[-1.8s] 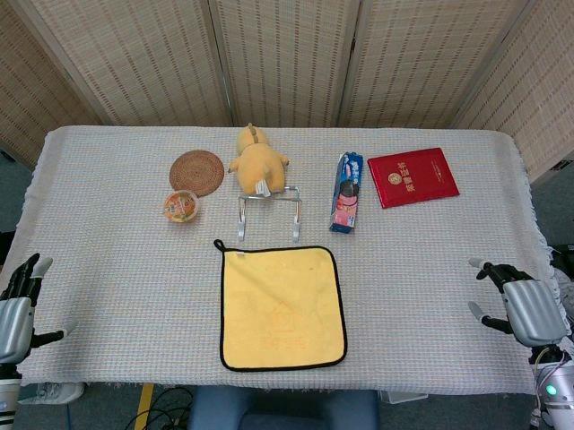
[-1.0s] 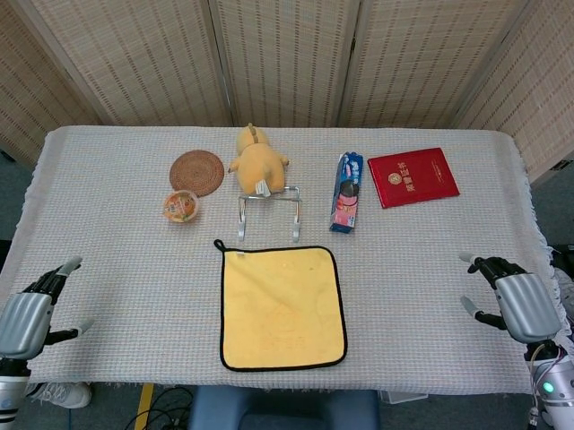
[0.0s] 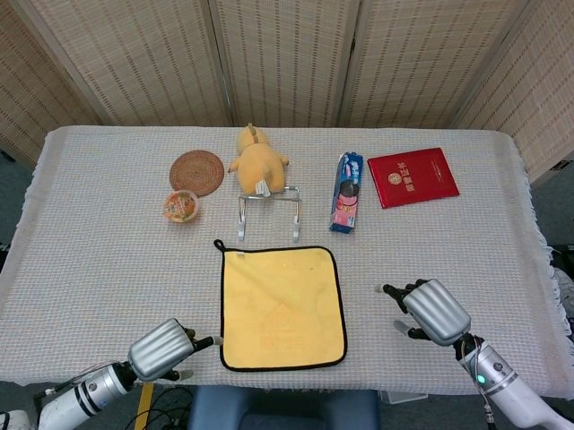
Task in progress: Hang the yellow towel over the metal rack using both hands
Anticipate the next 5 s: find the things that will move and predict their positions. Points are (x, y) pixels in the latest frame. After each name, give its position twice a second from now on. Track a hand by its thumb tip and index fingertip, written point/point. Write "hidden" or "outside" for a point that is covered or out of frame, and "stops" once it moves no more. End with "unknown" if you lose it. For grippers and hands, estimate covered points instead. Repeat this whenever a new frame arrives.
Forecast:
left robot hand: (192, 374)/(222, 340) (222, 369)/(249, 342) (230, 368)/(256, 340) (237, 364)/(259, 339) (244, 357)/(249, 343) (241, 358)/(257, 339) (244, 360)/(251, 345) (244, 360)/(249, 347) (243, 359)/(249, 347) stops
right robot hand: (395, 322)/(376, 288) (396, 323)/(378, 289) (400, 323)/(383, 288) (403, 322)/(386, 288) (401, 322)/(384, 288) (402, 322)/(386, 288) (398, 328)/(380, 294) (379, 341)/(361, 316) (356, 351)/(339, 336) (345, 355)/(330, 345) (339, 354)/(327, 345)

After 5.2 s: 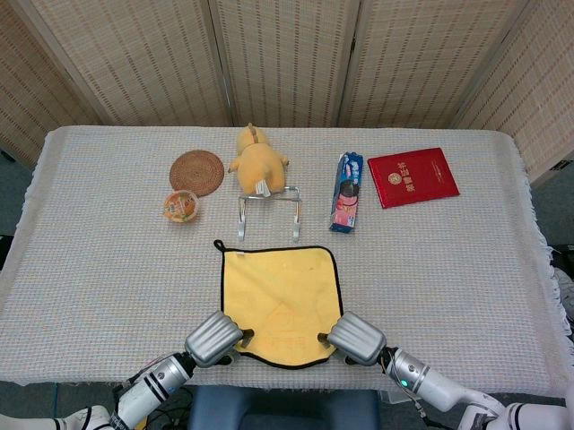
yellow towel with dark backing: (282, 305) (281, 300) (278, 279) (270, 260) (267, 234) (270, 213) (266, 206) (255, 202) stops
left robot hand: (240, 355)/(245, 345) (239, 347)/(244, 336) (231, 295)/(234, 282) (235, 250)/(236, 236) (239, 214)/(239, 200) (239, 182)/(239, 168) (228, 167)/(227, 155) (212, 162)/(209, 149) (222, 159)/(219, 148) (223, 160)/(220, 149) (225, 165)/(227, 142)
right robot hand: (335, 353)/(325, 345) (329, 345)/(322, 337) (321, 307)/(313, 299) (311, 261)/(307, 251) (307, 221)/(302, 211) (302, 193)/(300, 182) (299, 186)/(297, 176) (287, 183)/(284, 171) (296, 175)/(293, 164) (294, 171)/(292, 160) (296, 169)/(281, 130)

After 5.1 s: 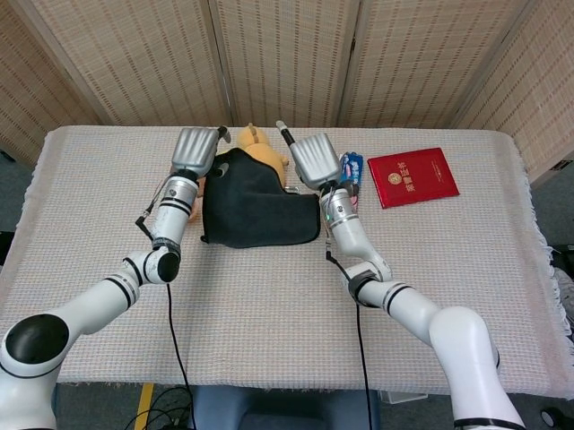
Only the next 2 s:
left robot hand: (226, 166)/(229, 141) (218, 173)/(216, 111) (187, 191)/(177, 130) (134, 238)/(124, 181) (96, 281)/(83, 226)
right robot hand: (296, 168)/(279, 123) (303, 171)/(285, 117) (331, 178)/(316, 126) (385, 208)/(374, 164) (426, 244)/(415, 203)

